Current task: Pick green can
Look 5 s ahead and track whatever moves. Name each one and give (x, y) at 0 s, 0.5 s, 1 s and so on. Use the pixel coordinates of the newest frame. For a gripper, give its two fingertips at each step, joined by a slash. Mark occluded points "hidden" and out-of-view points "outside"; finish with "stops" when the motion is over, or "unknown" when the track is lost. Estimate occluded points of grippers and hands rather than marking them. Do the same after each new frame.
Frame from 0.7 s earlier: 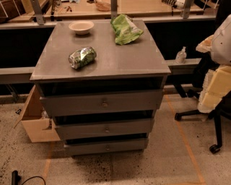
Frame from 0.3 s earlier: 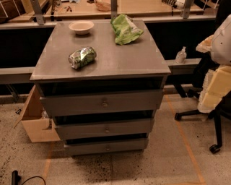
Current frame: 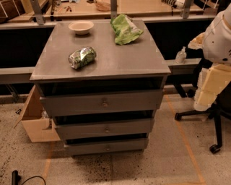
robot gripper with yellow fingers: (199, 109)/(189, 47) (167, 95)/(146, 40) (131, 82)/(103, 41) (103, 73)/(73, 44) (98, 72)/(70, 44) (99, 71)/(72, 45) (104, 71)/(77, 50) (104, 71)/(78, 50) (104, 71)/(79, 50) stops

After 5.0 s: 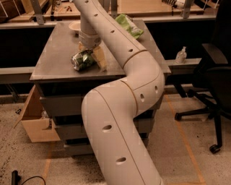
green can: (84, 60) (84, 60) (84, 60) (84, 60) (85, 60) (85, 60) (85, 61) (79, 51) (60, 20) (46, 6) (51, 3)
robot gripper with yellow fingers: (104, 70)/(80, 50) (103, 70)/(81, 50) (102, 70)/(81, 50) (102, 69)/(82, 51) (102, 69)/(82, 51) (101, 69)/(83, 51) (101, 68)/(84, 52) (95, 57)/(78, 41) (78, 23)/(58, 8) (66, 9)/(45, 0) (71, 5)/(51, 0)

